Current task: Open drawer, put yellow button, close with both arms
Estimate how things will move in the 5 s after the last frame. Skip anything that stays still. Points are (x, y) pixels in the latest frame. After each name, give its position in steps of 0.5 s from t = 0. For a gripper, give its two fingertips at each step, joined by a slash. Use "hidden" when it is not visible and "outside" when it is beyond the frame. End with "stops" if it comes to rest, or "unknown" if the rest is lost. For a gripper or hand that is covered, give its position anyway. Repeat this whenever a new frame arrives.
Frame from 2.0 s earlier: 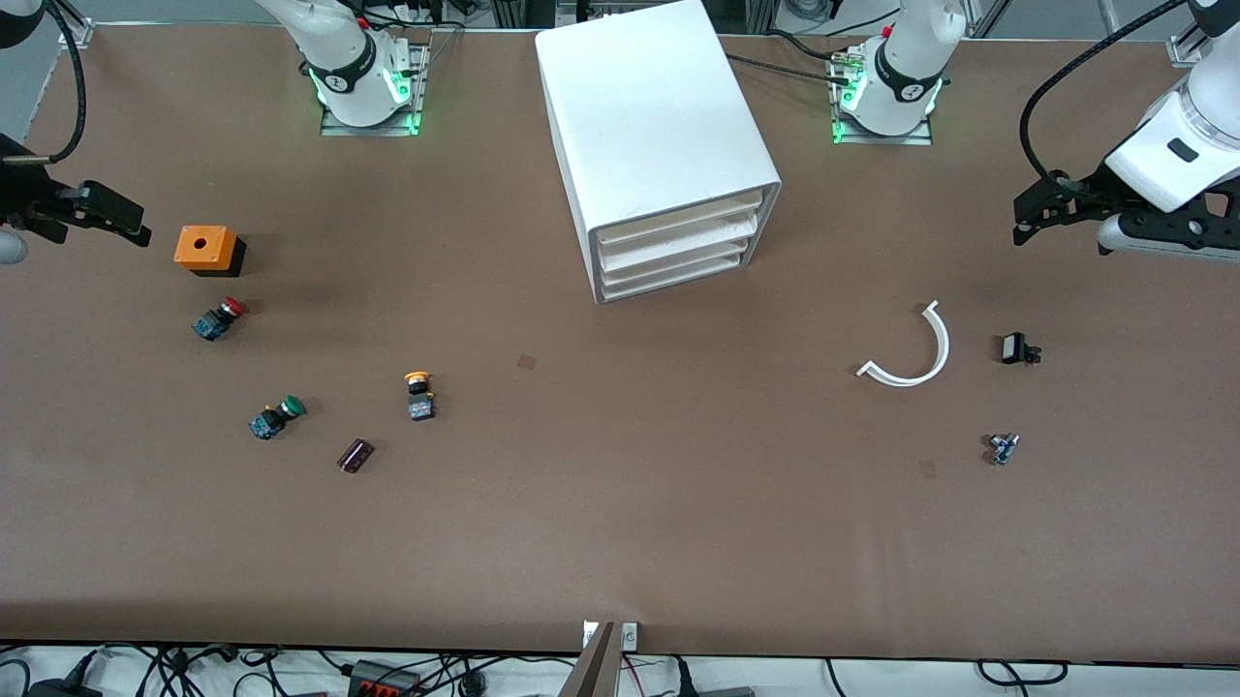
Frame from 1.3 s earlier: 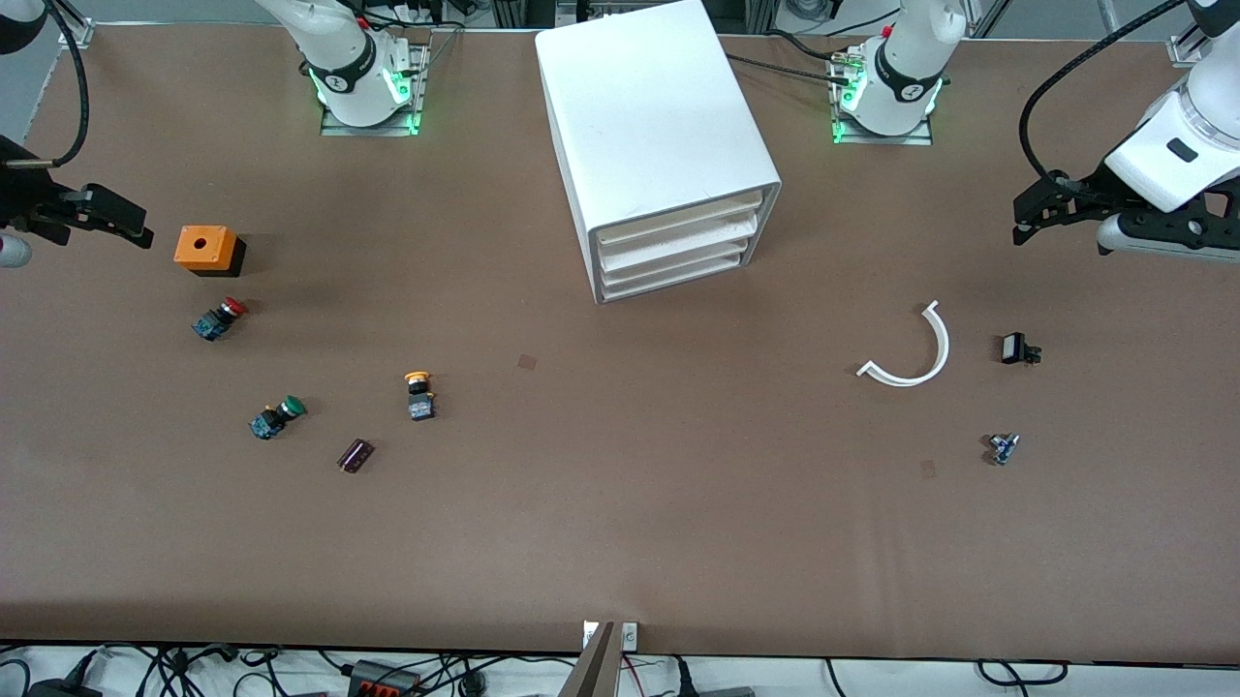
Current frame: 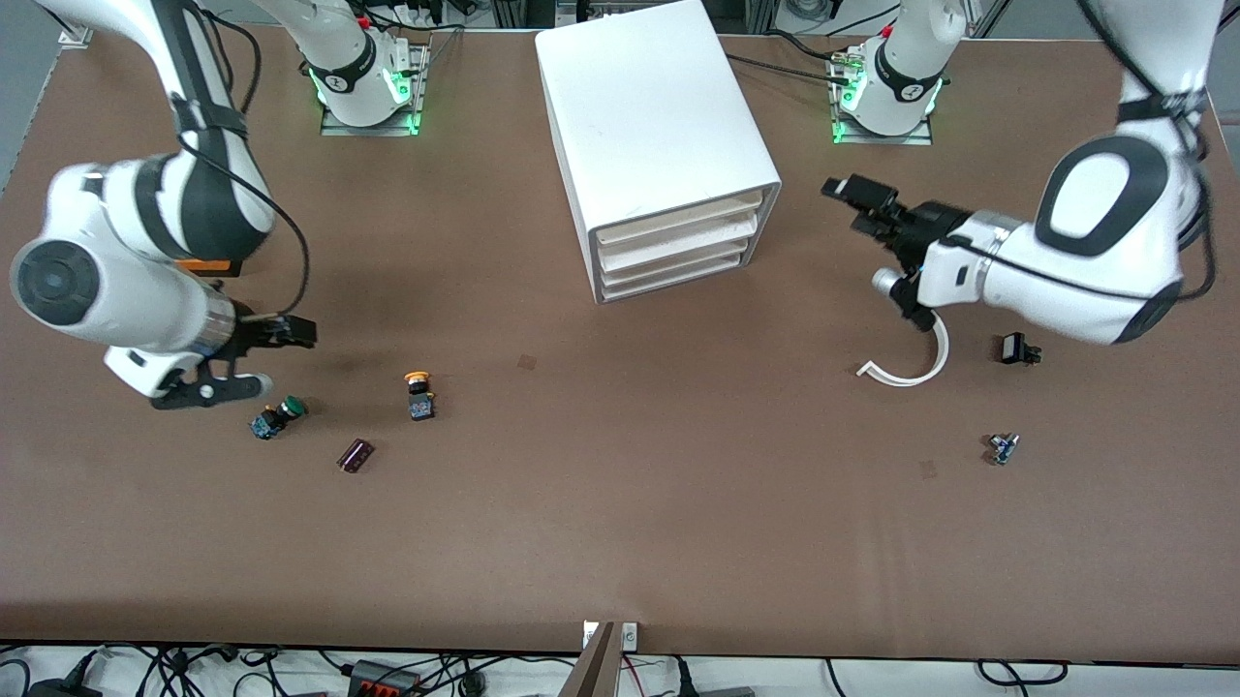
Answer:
yellow push button: (418, 395) (418, 395) (418, 395) (418, 395) (418, 395) (418, 395) (415, 405) (405, 415) (468, 389) (586, 322) (647, 285)
white cabinet drawer: (661, 137) (661, 137) (661, 137) (661, 137) (661, 137) (662, 142) (673, 179) (684, 215) stops
robot's left gripper: (827, 185)/(855, 218) (763, 233)/(770, 268) (730, 219)/(734, 246) (716, 208)/(720, 235) (712, 212)/(714, 221) (713, 214)/(713, 220) (726, 244)/(727, 250) (741, 283)/(742, 289) (751, 290)/(755, 308) (781, 297)/(807, 326) (852, 317)/(906, 338)
robot's right gripper: (242, 349)/(304, 342) (326, 387)/(383, 375) (356, 401)/(409, 389) (379, 404)/(429, 392) (392, 404)/(439, 391) (399, 403)/(435, 393) (406, 406)/(428, 400) (393, 430)/(419, 422) (453, 404)/(481, 389) (573, 324)/(602, 312) (646, 277)/(674, 266)

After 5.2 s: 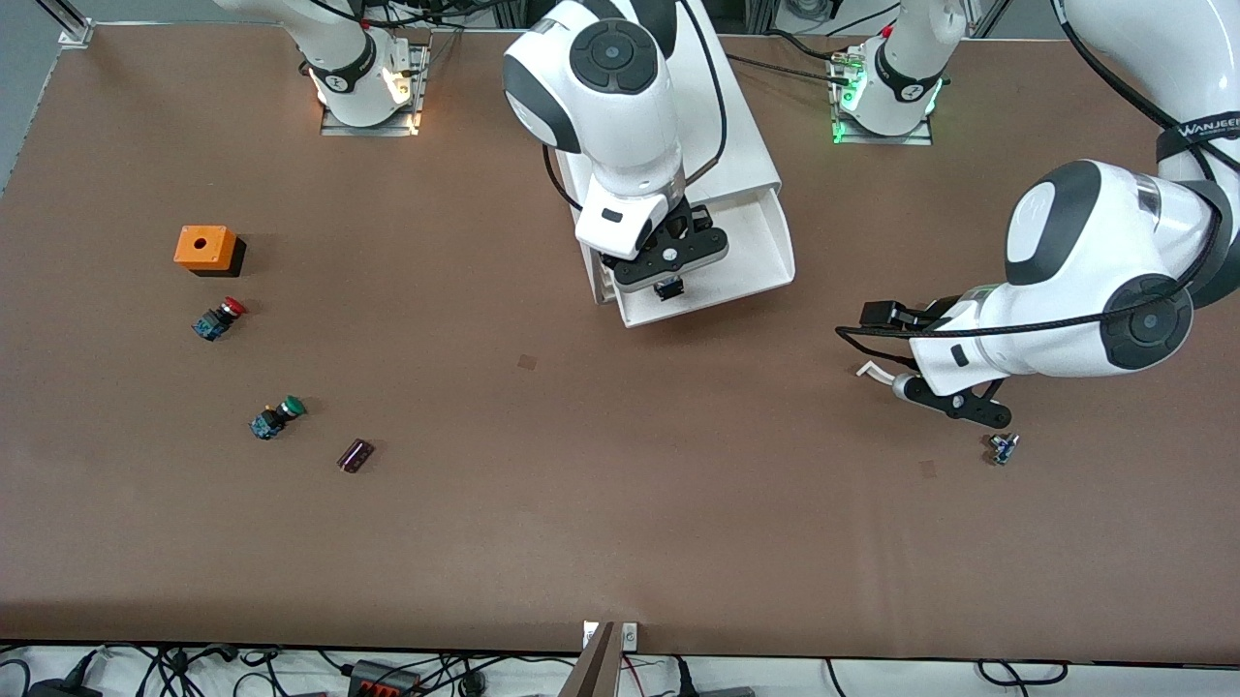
yellow push button: (666, 273) (688, 267) (691, 264) (689, 263) (686, 263) (686, 263) (686, 263) (686, 263) (683, 257) (678, 238) hidden
white cabinet drawer: (686, 225) (686, 225) (686, 225) (686, 225) (686, 225) (686, 225) (686, 225) (686, 224) (683, 216) (676, 190) (666, 157)
robot's left gripper: (866, 323)/(926, 343) (903, 346)/(971, 349) (902, 349)/(970, 346) (902, 349)/(970, 347) (896, 351)/(964, 347) (838, 345)/(905, 338) (741, 365)/(802, 352) (695, 344)/(752, 331) (677, 312)/(734, 302) (672, 284)/(729, 275) (663, 262)/(719, 255)
robot's right gripper: (648, 280)/(676, 270) (670, 275)/(696, 266) (674, 269)/(700, 261) (661, 276)/(707, 261) (631, 299)/(696, 285) (423, 386)/(495, 391) (257, 423)/(329, 423) (130, 400)/(206, 409) (24, 341)/(105, 350) (7, 309)/(88, 314) (35, 297)/(114, 301)

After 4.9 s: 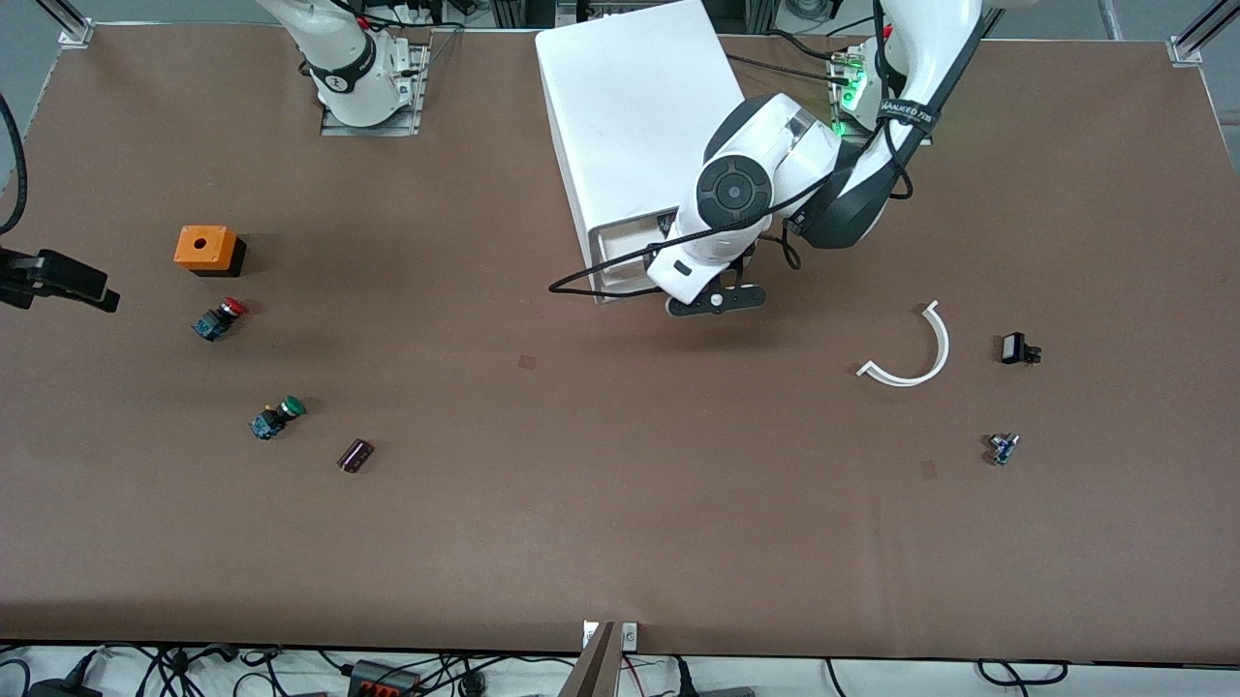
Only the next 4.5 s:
robot's left gripper: (663, 264)/(720, 256) (659, 245)/(716, 238) (657, 240)/(714, 233) (728, 290)/(788, 282) (860, 311)/(928, 313) (996, 281)/(1073, 295) (1017, 251)/(1097, 264) (1009, 250)/(1086, 264) stops
robot's right gripper: (33, 301)/(113, 304) (55, 259)/(135, 261) (58, 255)/(137, 258) stops

